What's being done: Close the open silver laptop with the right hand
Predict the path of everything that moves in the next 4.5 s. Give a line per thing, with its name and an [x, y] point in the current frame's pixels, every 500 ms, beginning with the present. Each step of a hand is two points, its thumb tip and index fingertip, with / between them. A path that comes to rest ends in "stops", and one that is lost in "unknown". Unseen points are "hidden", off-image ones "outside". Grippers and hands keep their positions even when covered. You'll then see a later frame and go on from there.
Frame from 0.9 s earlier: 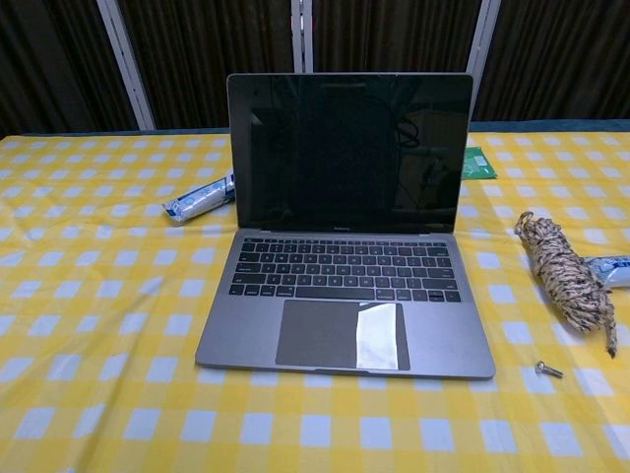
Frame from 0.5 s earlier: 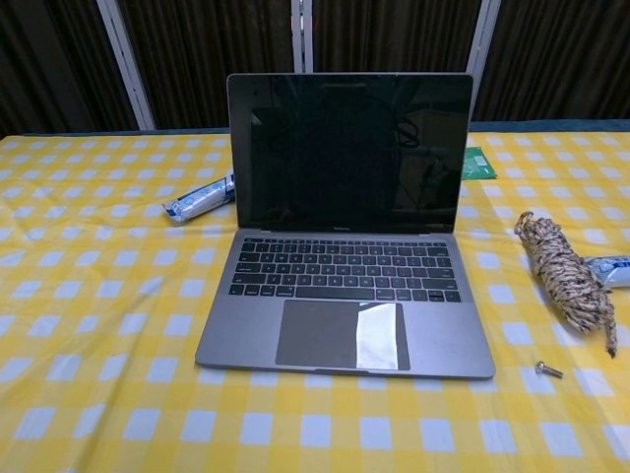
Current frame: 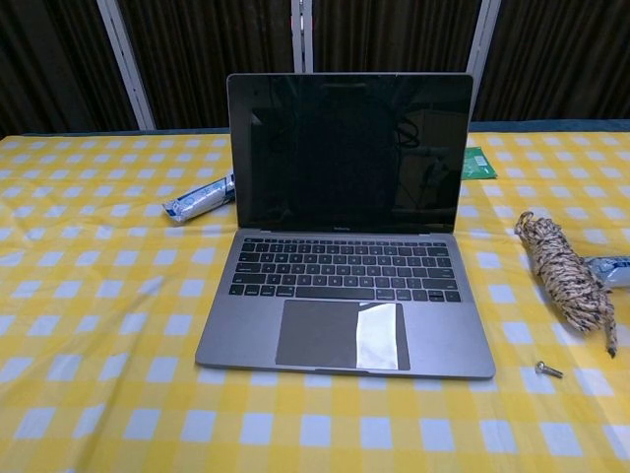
silver laptop: [345, 233] [345, 233] [345, 233] [345, 233] [338, 238] [328, 257] [326, 294] [325, 317] stops
right robot hand: outside [554, 30]/[481, 20] [494, 60]/[432, 44] [452, 80]/[398, 62] [445, 86]/[386, 74] [444, 114]/[358, 109] [458, 208]/[355, 195] [470, 290]/[355, 271] [484, 324]/[370, 303] [538, 254]/[446, 178]

